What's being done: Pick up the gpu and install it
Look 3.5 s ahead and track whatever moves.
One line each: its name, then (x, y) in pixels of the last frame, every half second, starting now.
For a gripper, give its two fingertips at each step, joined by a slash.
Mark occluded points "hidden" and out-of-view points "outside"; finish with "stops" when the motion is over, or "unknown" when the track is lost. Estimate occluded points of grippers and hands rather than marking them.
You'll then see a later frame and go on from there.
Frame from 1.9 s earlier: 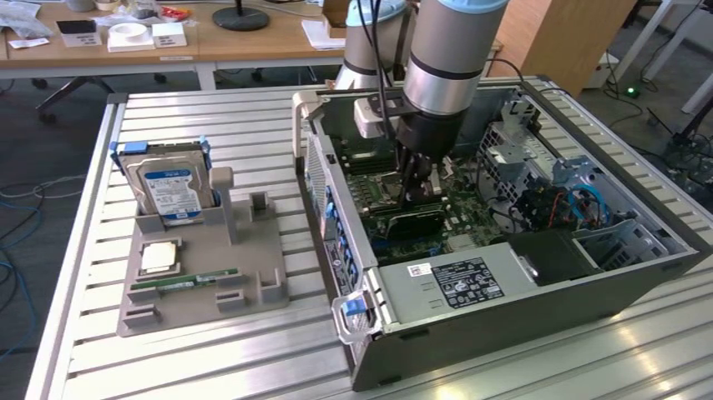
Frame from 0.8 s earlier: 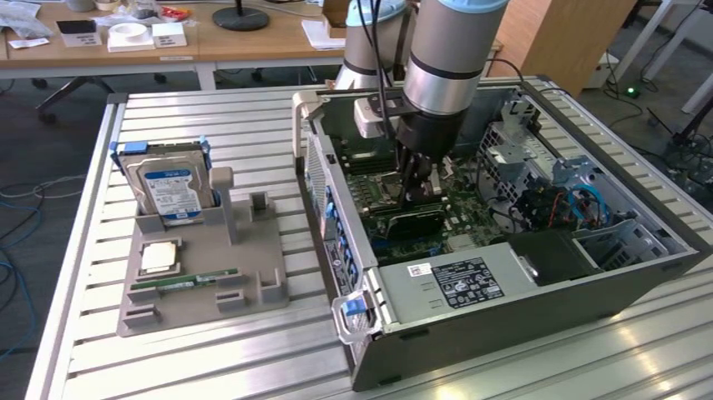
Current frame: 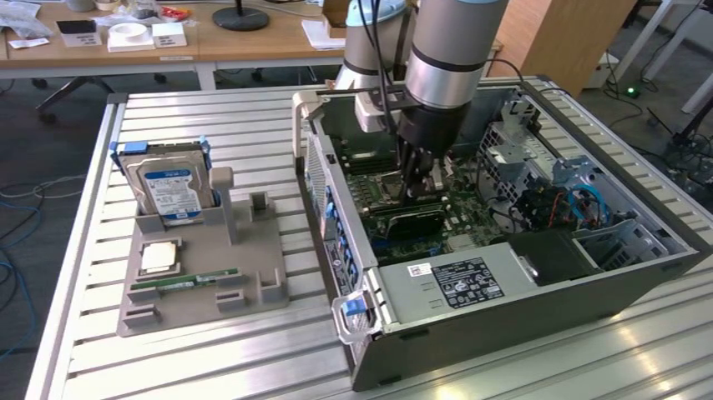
gripper: (406, 201)/(406, 202) (407, 199)/(407, 199) (407, 196)/(407, 197) (408, 194)/(408, 194) (409, 190)/(409, 191) (410, 187)/(411, 187) (412, 182)/(412, 183) (413, 178)/(413, 178)

